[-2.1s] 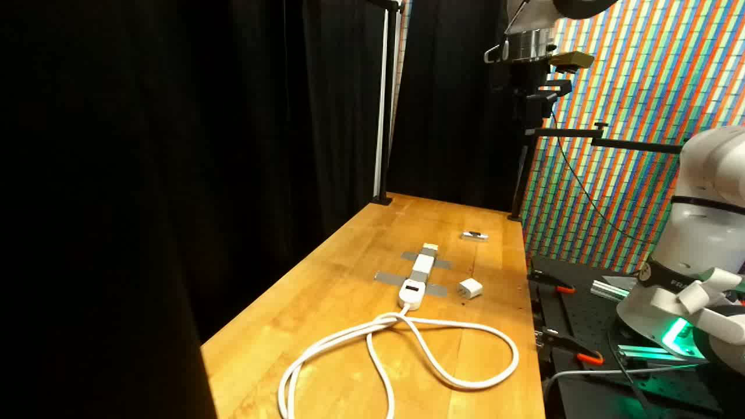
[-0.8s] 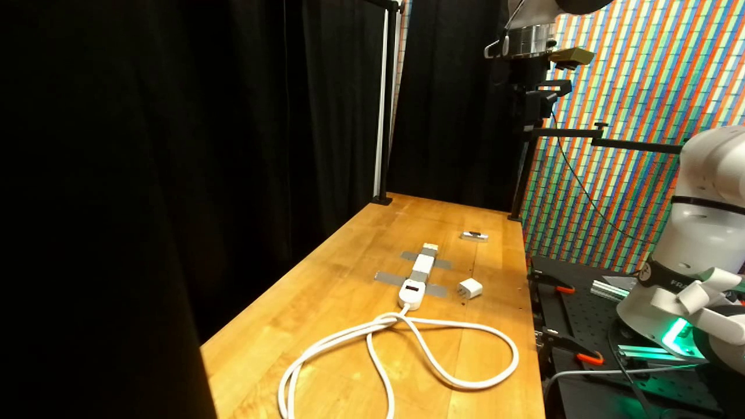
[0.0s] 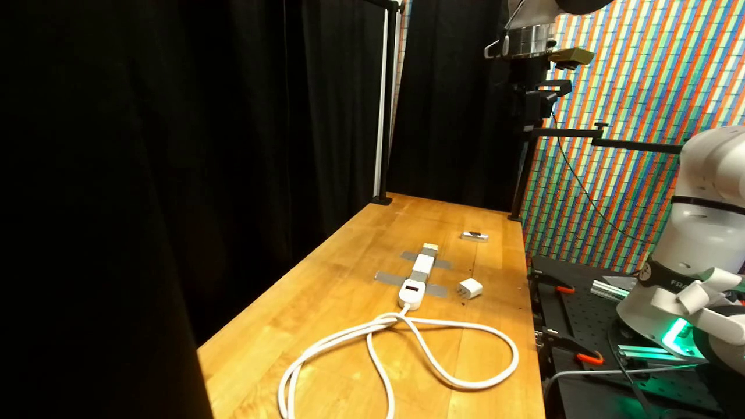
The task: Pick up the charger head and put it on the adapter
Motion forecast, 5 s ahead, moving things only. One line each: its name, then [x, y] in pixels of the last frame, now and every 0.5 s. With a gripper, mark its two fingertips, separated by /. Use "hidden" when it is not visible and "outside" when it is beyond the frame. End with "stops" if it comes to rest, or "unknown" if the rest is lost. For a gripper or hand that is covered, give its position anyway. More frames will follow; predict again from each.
gripper: [517, 132]/[525, 141] [517, 132]/[525, 141] [517, 132]/[525, 141] [519, 139]/[518, 149] [501, 183]/[497, 197] [485, 213]/[495, 229] [468, 238]/[490, 254] [460, 267]/[491, 279] [463, 286]/[493, 297] [462, 286]/[484, 297] [465, 287]/[478, 294]

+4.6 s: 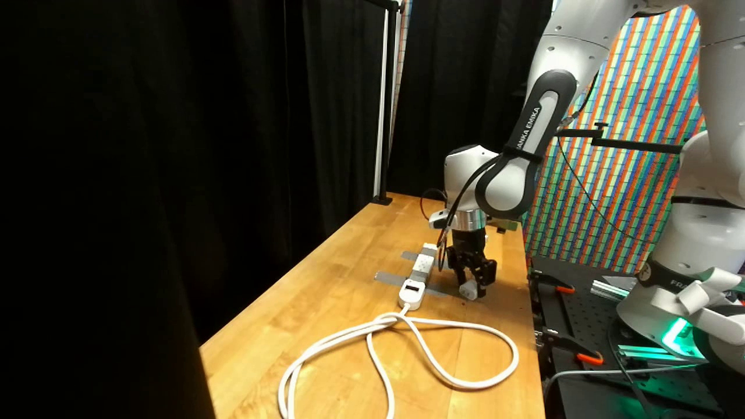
white charger head: [470, 289] [468, 286] [470, 276] [470, 275] stops
gripper: [463, 286]/[481, 296] [465, 286]/[478, 294] [468, 251]/[478, 260] [454, 221]/[466, 233] [438, 234]/[457, 251] [458, 253]/[479, 266] [466, 259]/[483, 276] [471, 267]/[480, 278] [466, 261]/[479, 277] [463, 262]/[477, 279] [465, 272]/[473, 282]

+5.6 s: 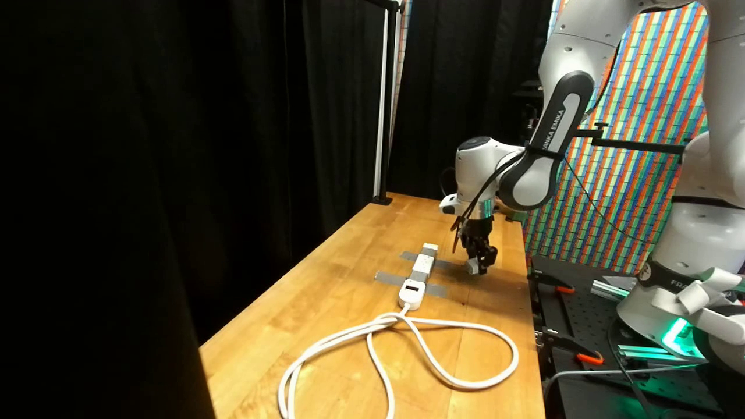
gripper: [472, 264]/[482, 273] [463, 230]/[473, 238] [451, 212]/[462, 221] [435, 216]/[449, 223] [420, 226]/[436, 230] [420, 235]/[436, 238] [417, 239]/[433, 242] stops

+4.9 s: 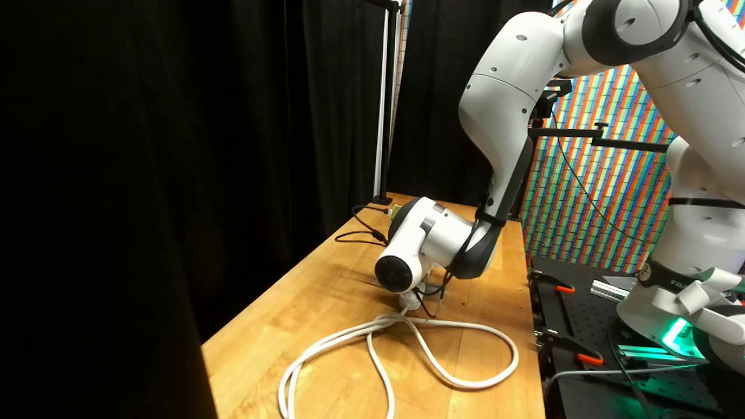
gripper: [419, 241]/[434, 245] [421, 243]/[436, 247] [421, 245]/[437, 249] [419, 243]/[434, 248] [420, 243]/[435, 248] [417, 232]/[432, 237] [421, 215]/[435, 221] [430, 214]/[444, 220] [432, 224]/[445, 229] stops

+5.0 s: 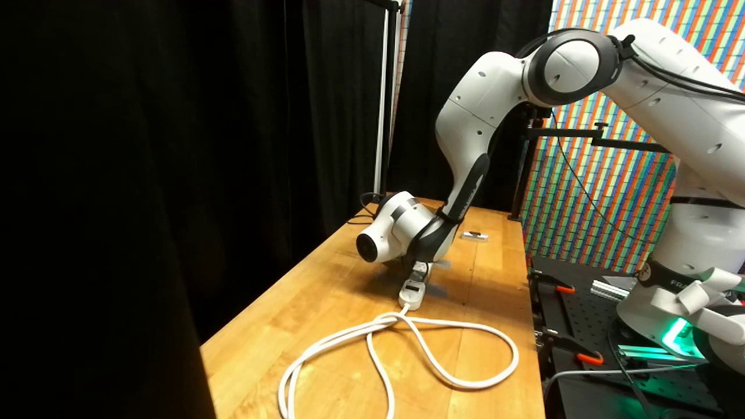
white charger head: hidden hidden hidden hidden hidden hidden hidden [431, 237] [429, 243] [427, 248] [425, 252]
gripper: [430, 225]/[442, 230] [431, 230]/[444, 235] [430, 232]/[442, 237] [428, 233]/[441, 237] [426, 234]/[439, 238] [425, 233]/[438, 237] [428, 222]/[440, 227] [423, 235]/[435, 240] [419, 238]/[432, 241] [419, 245]/[434, 248] [417, 248]/[433, 252]

